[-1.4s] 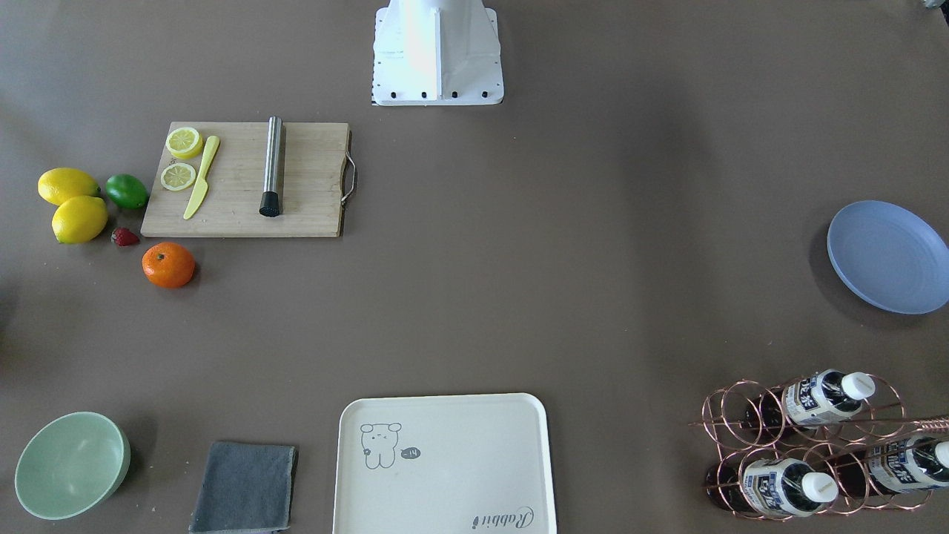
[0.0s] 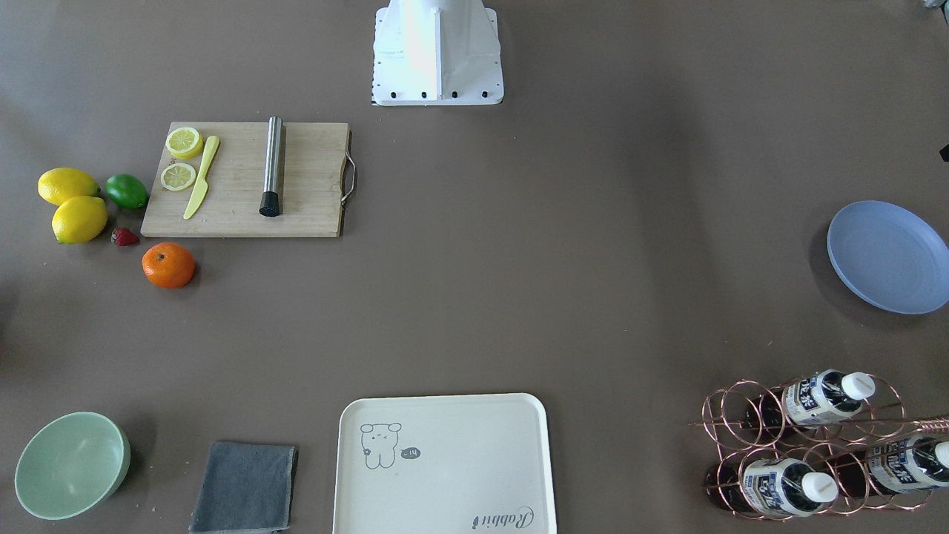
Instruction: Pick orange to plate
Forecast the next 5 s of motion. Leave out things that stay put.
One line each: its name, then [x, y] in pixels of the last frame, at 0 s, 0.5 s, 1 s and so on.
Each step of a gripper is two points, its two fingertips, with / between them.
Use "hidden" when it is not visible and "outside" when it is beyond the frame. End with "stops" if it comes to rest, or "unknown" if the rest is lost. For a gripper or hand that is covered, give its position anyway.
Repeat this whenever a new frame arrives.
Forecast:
robot's left gripper: outside outside outside/[941, 160] outside/[939, 146] outside/[938, 142] outside/[939, 145] outside outside outside stops

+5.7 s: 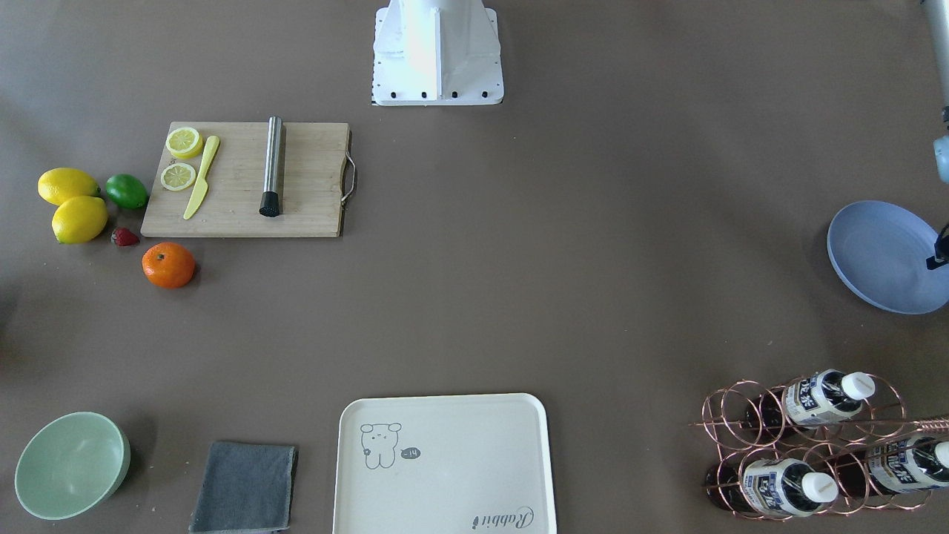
blue plate: [890, 257] [876, 263] [862, 269] [816, 267] [663, 242] [576, 238] [489, 233] [442, 230] stops
robot's left gripper: outside/[945, 276] outside outside/[947, 287] [875, 276]/[873, 276] [708, 244]/[706, 243] [565, 234]/[563, 234] [510, 232]/[508, 232] [507, 234]/[503, 233] [528, 235]/[490, 230] stops
robot's right gripper: outside outside outside outside [6, 209]/outside [88, 225]/[34, 239] [162, 235]/[109, 246] [196, 243]/[143, 253] [197, 247]/[142, 257] [187, 251]/[130, 263] [199, 259]/[143, 271]

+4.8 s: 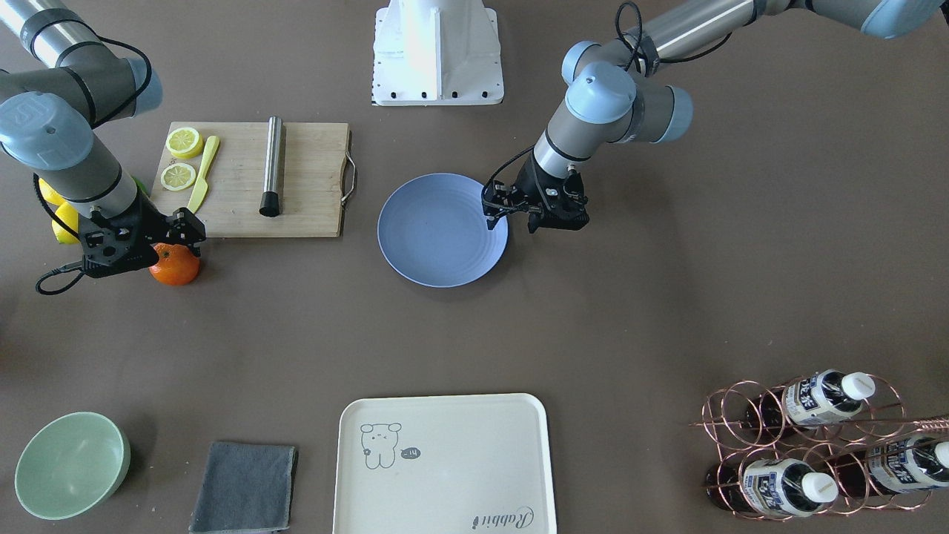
orange: [175, 263] [177, 262] [214, 253] [313, 232] [380, 222] [411, 223] [441, 224] [449, 223] stops
robot's left gripper: [531, 238]/[492, 234] [531, 239]/[493, 235] [545, 238]/[506, 234] [663, 258]/[622, 250] [771, 274]/[728, 263] [785, 271]/[742, 260] [785, 269]/[740, 257] [792, 269]/[748, 257] [875, 270]/[826, 257] outside outside
robot's right gripper: [194, 255]/[137, 267] [200, 260]/[147, 271] [210, 254]/[164, 264] [339, 229]/[295, 235] [441, 220]/[400, 223] [462, 222]/[422, 223] [472, 223]/[422, 226] [440, 219]/[386, 221] [256, 236]/[193, 243] outside outside

